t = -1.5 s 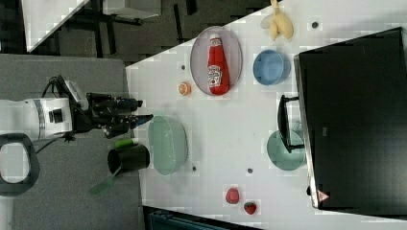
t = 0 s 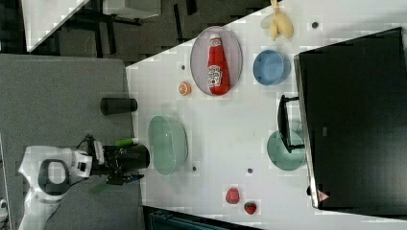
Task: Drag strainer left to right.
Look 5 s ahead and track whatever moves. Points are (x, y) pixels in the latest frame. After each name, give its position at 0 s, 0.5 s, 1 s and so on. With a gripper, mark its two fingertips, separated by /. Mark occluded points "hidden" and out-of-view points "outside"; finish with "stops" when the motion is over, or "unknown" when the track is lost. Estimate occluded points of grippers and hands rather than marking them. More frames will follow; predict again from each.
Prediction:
green oval strainer: (167, 145) (167, 145) (169, 145) (171, 144) (174, 141) (182, 137) (196, 135) (210, 133) (224, 133) (238, 133) (246, 133)
robot gripper: (139, 145)/(144, 176) (151, 141)/(155, 162) (174, 136)/(178, 158) (183, 131)/(187, 155) (179, 126)/(184, 152) (189, 123)/(192, 149) (204, 120)/(205, 148) (219, 117)/(220, 148) (235, 117)/(236, 148) (252, 118)/(253, 149) (245, 122)/(247, 153)

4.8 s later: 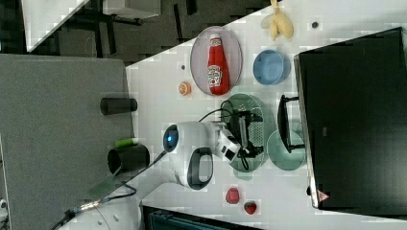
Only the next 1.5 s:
robot gripper: (262, 118)/(263, 150) (220, 127)/(223, 158) (178, 135)/(182, 166) (136, 143)/(142, 174)

